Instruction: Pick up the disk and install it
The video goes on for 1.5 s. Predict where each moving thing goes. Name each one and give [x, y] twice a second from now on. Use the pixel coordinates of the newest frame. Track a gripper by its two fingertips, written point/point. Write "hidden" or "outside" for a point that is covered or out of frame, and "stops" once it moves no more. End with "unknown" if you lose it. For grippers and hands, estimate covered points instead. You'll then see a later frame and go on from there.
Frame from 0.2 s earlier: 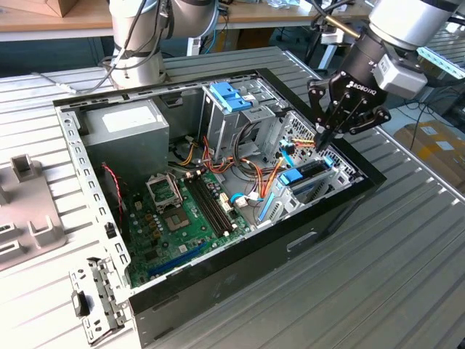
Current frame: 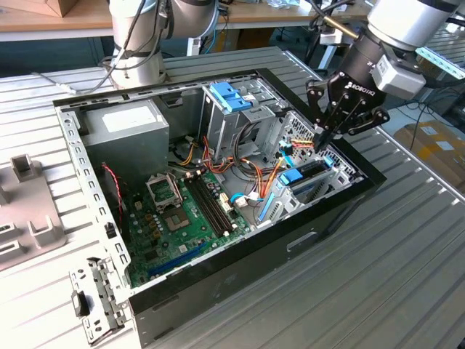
power cable with black connector: [297, 144] [294, 146] [290, 148] [286, 151]
gripper: [318, 143]/[322, 144] [315, 145]/[319, 146] [311, 147]/[315, 148] [309, 149]/[313, 151]

